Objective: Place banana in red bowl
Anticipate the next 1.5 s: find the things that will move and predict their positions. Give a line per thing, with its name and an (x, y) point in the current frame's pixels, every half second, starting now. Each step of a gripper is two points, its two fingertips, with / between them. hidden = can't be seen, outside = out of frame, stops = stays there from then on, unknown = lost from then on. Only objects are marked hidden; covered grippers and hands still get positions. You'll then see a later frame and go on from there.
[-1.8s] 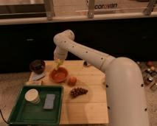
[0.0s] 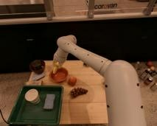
yellow banana: (55, 68) (56, 69) (58, 71) (60, 76)
robot gripper: (54, 65)/(58, 67) (54, 66)/(59, 67) (56, 67)/(61, 69) (52, 62)/(67, 69)

